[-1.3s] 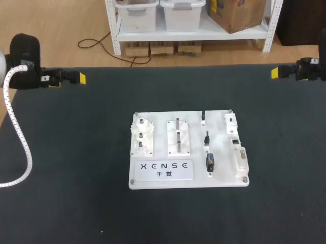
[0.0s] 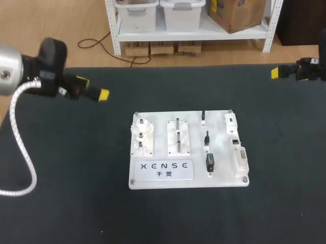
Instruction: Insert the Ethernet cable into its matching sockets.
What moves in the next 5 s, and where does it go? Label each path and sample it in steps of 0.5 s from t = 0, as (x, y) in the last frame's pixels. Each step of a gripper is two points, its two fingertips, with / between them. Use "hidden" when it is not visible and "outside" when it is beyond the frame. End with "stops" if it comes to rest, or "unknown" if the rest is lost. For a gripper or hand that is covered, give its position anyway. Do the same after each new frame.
robot's left gripper: (86, 84)/(105, 95) (110, 105)/(115, 125) (137, 113)/(134, 138) (149, 119)/(152, 146) stops
robot's right gripper: (273, 76)/(296, 77) (273, 76)/(296, 77) (273, 76)/(296, 77) (273, 76)/(296, 77) (273, 76)/(296, 77) (258, 81)/(281, 81) (211, 90)/(240, 92) (197, 116)/(230, 115) (192, 131)/(224, 128) (197, 136)/(215, 134) (199, 139)/(214, 138)

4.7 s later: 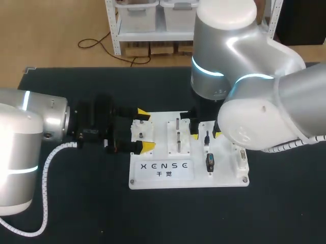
black Ethernet plug: (207, 139) (207, 139) (207, 138) (209, 137) (217, 134) (226, 131) (233, 129) (234, 131) (236, 132) (237, 134) (238, 135)
robot's right gripper: (198, 137)/(214, 136) (199, 140)/(214, 139) (203, 142)/(211, 141) (205, 139)/(210, 139) (215, 130)/(219, 129) (225, 129)/(230, 129) (230, 132)/(235, 132) (230, 134)/(235, 134) (233, 135)/(238, 135) stops

